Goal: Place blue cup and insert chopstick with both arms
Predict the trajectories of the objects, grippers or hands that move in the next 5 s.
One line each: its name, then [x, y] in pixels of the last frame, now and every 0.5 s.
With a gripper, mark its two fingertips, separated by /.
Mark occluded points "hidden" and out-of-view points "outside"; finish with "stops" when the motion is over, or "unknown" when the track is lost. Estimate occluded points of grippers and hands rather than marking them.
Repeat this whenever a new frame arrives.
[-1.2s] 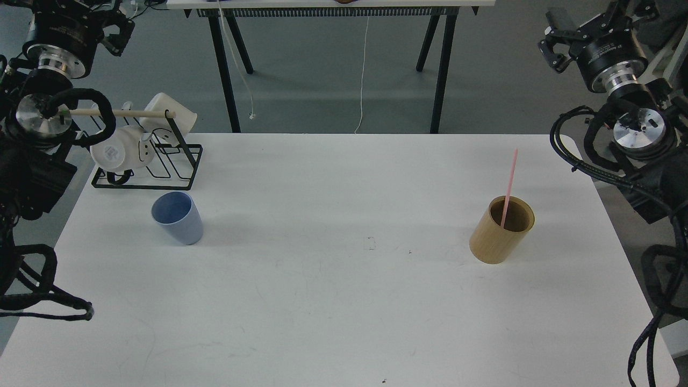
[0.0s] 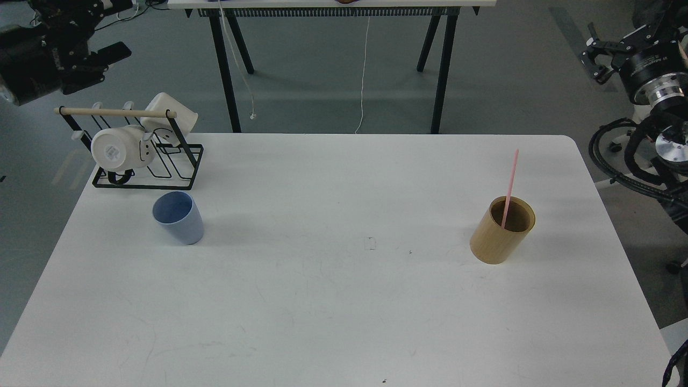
blue cup: [177, 217] [177, 217] [177, 217] [177, 217] [183, 214] [228, 198] [326, 181] [361, 232] [360, 244] stops
robot's left gripper: [127, 8]/[125, 51] [152, 136]/[118, 138] [154, 183]/[124, 176] [165, 201]/[146, 196] [164, 202]/[161, 202] [175, 180]/[174, 180] [314, 149]/[314, 149] [360, 217]/[359, 216] [358, 222]/[350, 209] [367, 82]/[337, 90] outside
robot's right gripper: outside/[595, 23] outside/[599, 21] outside/[598, 21] outside/[596, 21] outside/[596, 22] outside/[602, 14] outside outside outside outside/[608, 11] [546, 72]/[571, 93]

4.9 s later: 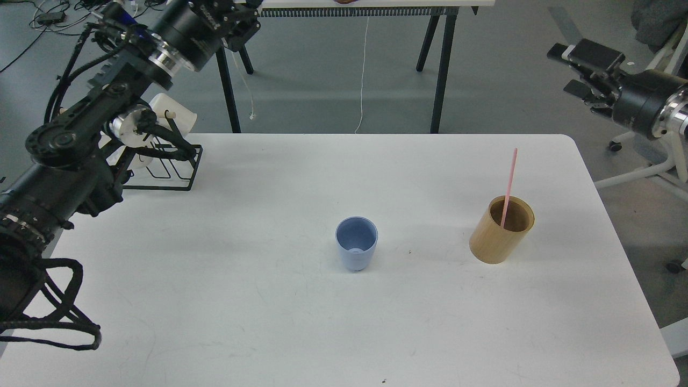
pink chopstick: [507, 201] [507, 201] [507, 201] [512, 152] [500, 99] [371, 148] [358, 192] [352, 212] [344, 215] stops
robot's left gripper: outside outside/[175, 22] outside/[174, 26] outside/[172, 21] outside/[170, 18] outside/[170, 15] outside/[163, 15] outside/[164, 14] outside/[164, 6] outside outside
robot's right gripper: [553, 51]/[570, 82] [521, 153]/[547, 149] [503, 181]/[510, 180] [509, 176]/[509, 176] [509, 63]/[509, 63] [359, 125]/[359, 125] [352, 169]/[358, 166] [346, 179]/[368, 171] [391, 34]/[416, 55] outside/[494, 13] outside/[524, 15]

